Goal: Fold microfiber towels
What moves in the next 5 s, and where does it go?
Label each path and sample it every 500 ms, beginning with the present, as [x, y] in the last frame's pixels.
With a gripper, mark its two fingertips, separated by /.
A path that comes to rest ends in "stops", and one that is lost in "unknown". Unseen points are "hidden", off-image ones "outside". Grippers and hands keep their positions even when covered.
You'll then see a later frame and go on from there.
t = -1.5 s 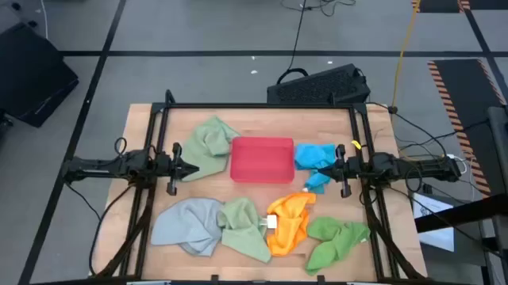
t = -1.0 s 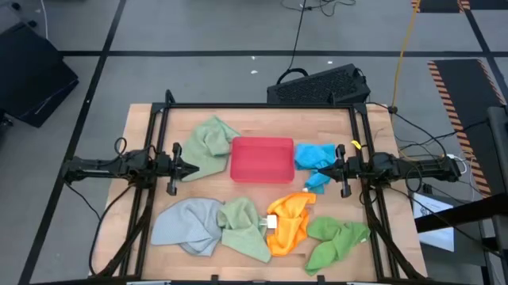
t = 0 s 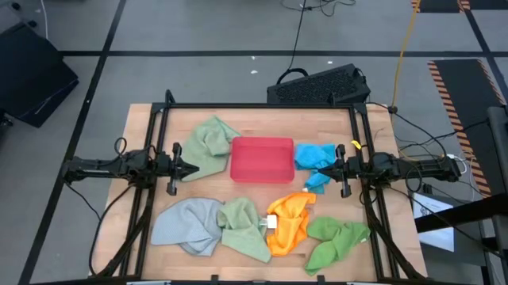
robot's left gripper: [200, 169]/[200, 170] [200, 169]/[200, 170] [200, 169]/[200, 170] [200, 169]/[200, 170] [200, 168]/[200, 170] [193, 163]/[193, 164] [181, 150]/[181, 151] [193, 176]/[193, 177] [195, 193]/[195, 194] [197, 192]/[197, 194] [188, 223]/[188, 225]
robot's right gripper: [316, 173]/[316, 173] [316, 173]/[316, 173] [316, 173]/[316, 173] [316, 173]/[316, 173] [316, 173]/[316, 173] [317, 172]/[317, 172] [317, 172]/[317, 172] [315, 170]/[315, 170] [311, 164]/[311, 163] [309, 145]/[310, 139] [279, 177]/[279, 171]

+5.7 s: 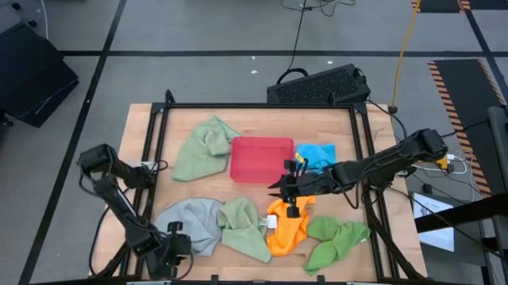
grey-blue microfiber towel: [190, 226] [190, 226] [197, 219] [202, 212] [203, 210] [205, 207] [210, 214] [217, 228] [222, 225] stops
robot's left gripper: [186, 248]/[185, 258] [187, 246]/[187, 246] [194, 227]/[194, 227] [199, 212]/[199, 212] [203, 208]/[203, 208] [206, 203]/[206, 204] [200, 211]/[200, 211] [198, 204]/[198, 204] [201, 216]/[201, 216] [200, 231]/[200, 231] [202, 229]/[202, 230]
robot's right gripper: [269, 194]/[269, 189] [263, 196]/[263, 191] [248, 205]/[248, 200] [236, 221]/[236, 213] [219, 227]/[219, 216] [219, 224]/[219, 219] [230, 218]/[230, 218] [246, 206]/[246, 206] [255, 213]/[255, 212] [266, 215]/[266, 205] [263, 210]/[262, 202]

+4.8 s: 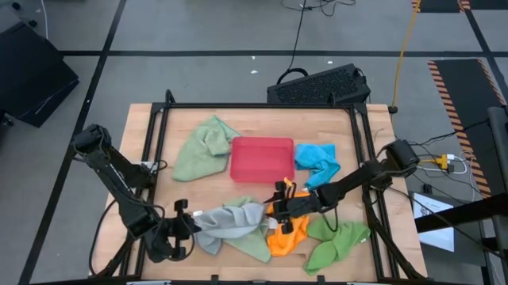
grey-blue microfiber towel: [226, 224] [225, 224] [225, 224] [226, 225] [227, 226] [227, 225] [226, 224] [225, 219] [243, 200] [252, 199] [257, 204]
robot's left gripper: [202, 229]/[201, 230] [201, 229]/[201, 230] [203, 228]/[203, 228] [203, 228]/[203, 228] [205, 227]/[205, 228] [205, 223]/[205, 224] [204, 220]/[204, 220] [203, 216]/[203, 216] [197, 212]/[197, 212] [185, 219]/[185, 219] [201, 178]/[201, 179]
robot's right gripper: [264, 213]/[263, 203] [263, 215]/[262, 208] [257, 210]/[257, 202] [264, 205]/[264, 204] [266, 205]/[266, 204] [268, 206]/[267, 198] [260, 204]/[259, 198] [259, 196]/[259, 196] [290, 176]/[290, 176] [315, 191]/[315, 191] [305, 176]/[305, 176]

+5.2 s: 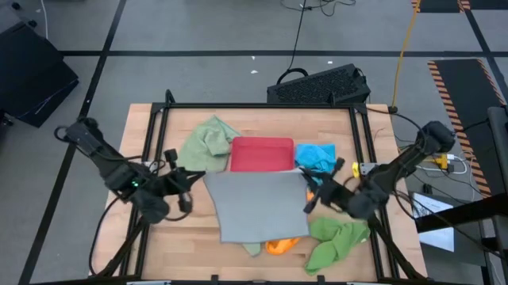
robot's left gripper: [206, 171]/[206, 171] [216, 191]/[216, 191] [218, 210]/[218, 211] [219, 215]/[219, 216] [223, 216]/[223, 216] [226, 214]/[226, 214] [225, 225]/[224, 225] [225, 230]/[225, 230] [224, 232]/[223, 236] [221, 231]/[219, 240] [217, 231]/[217, 240]
robot's right gripper: [299, 167]/[299, 167] [298, 181]/[298, 181] [301, 197]/[301, 197] [301, 212]/[301, 212] [303, 200]/[303, 200] [308, 189]/[308, 189] [308, 206]/[308, 206] [306, 217]/[306, 216] [307, 225]/[308, 220] [309, 230]/[309, 225] [311, 231]/[311, 226]

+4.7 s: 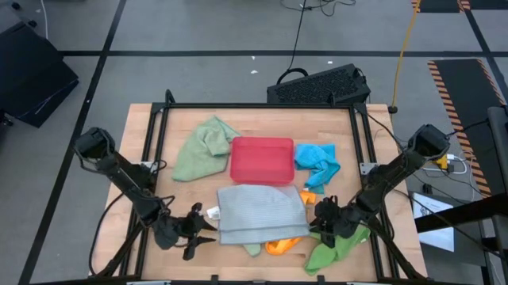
robot's left gripper: [217, 231]/[216, 241] [218, 231]/[218, 240] [218, 230]/[218, 239] [220, 226]/[219, 234] [220, 225]/[219, 231] [219, 231]/[219, 231] [219, 239]/[219, 239] [216, 245]/[216, 245] [220, 243]/[219, 246] [221, 239]/[219, 248] [233, 226]/[233, 235]
robot's right gripper: [310, 231]/[311, 226] [311, 230]/[311, 226] [311, 228]/[311, 228] [310, 228]/[310, 228] [309, 228]/[309, 228] [309, 230]/[309, 230] [311, 234]/[311, 233] [312, 235]/[312, 235] [312, 241]/[311, 237] [311, 242]/[310, 235] [294, 228]/[294, 221]

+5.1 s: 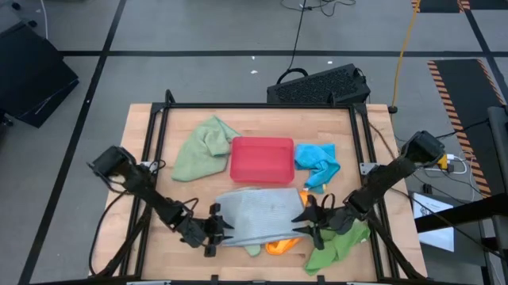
robot's left gripper: [234, 230]/[233, 238] [232, 235]/[231, 243] [220, 195]/[222, 203] [225, 186]/[225, 201] [223, 201]/[221, 208] [223, 209]/[223, 209] [223, 214]/[223, 215] [224, 213]/[224, 214] [224, 212]/[224, 213] [223, 215]/[223, 216] [222, 230]/[221, 231]
robot's right gripper: [292, 231]/[291, 224] [291, 235]/[290, 230] [291, 232]/[290, 228] [287, 223]/[287, 219] [282, 218]/[282, 215] [249, 205]/[250, 200] [236, 238]/[236, 227] [224, 254]/[223, 243] [225, 249]/[224, 237] [229, 242]/[229, 242] [237, 250]/[236, 247]

